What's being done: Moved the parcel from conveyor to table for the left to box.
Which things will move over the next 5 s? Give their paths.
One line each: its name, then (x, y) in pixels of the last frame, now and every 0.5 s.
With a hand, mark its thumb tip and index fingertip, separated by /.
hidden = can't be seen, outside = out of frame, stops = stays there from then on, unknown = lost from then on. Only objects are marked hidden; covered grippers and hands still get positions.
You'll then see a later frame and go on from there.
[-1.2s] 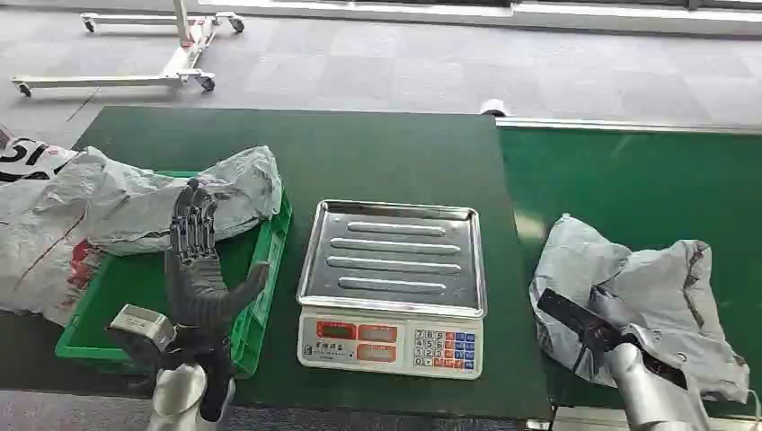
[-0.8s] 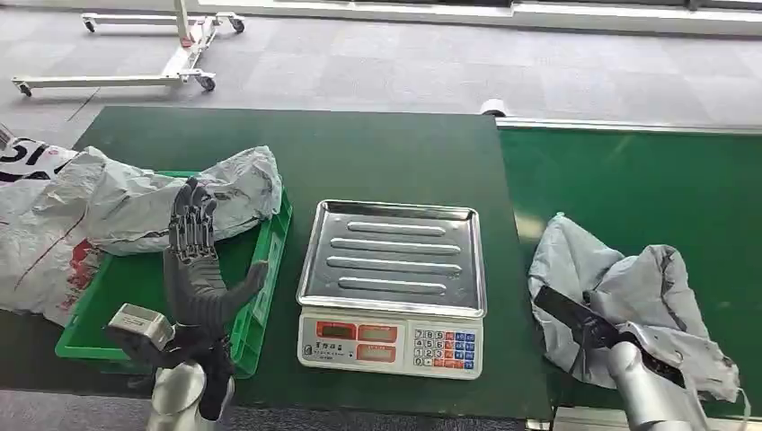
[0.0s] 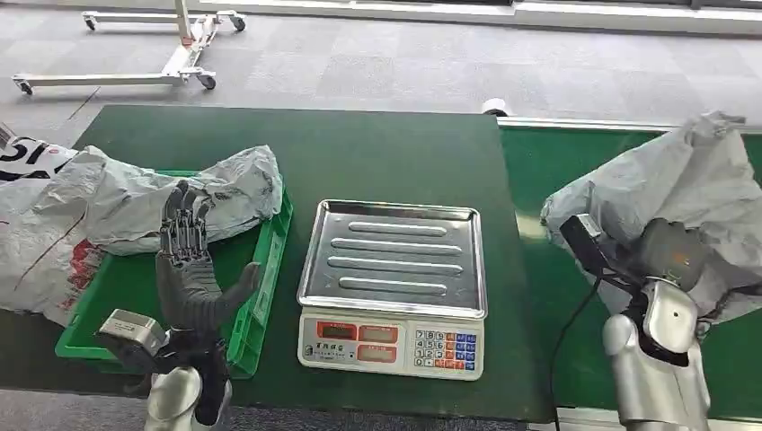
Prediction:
grey plastic mailer parcel: (670, 215) (536, 205) (402, 194) (377, 259) (376, 300) (383, 299) (379, 287) (367, 269) (240, 217) (36, 143) (115, 180)
left robot hand: (255, 267)/(199, 194) (262, 261)/(203, 188) (269, 256)/(207, 182) (264, 261)/(204, 189) (263, 263)/(203, 193) (338, 315)/(316, 236) (371, 323)/(369, 260) (343, 277)/(332, 250) (217, 243)/(200, 231) (26, 217)/(6, 206) (143, 198)/(125, 182)
right robot hand: (624, 245)/(645, 225) (520, 252)/(537, 217) (416, 258)/(429, 210) (387, 239)/(396, 172) (399, 226)/(412, 155) (481, 186)/(531, 124) (533, 166)/(602, 108) (537, 166)/(602, 109) (535, 173)/(595, 118) (527, 185)/(585, 132) (531, 192)/(590, 141)

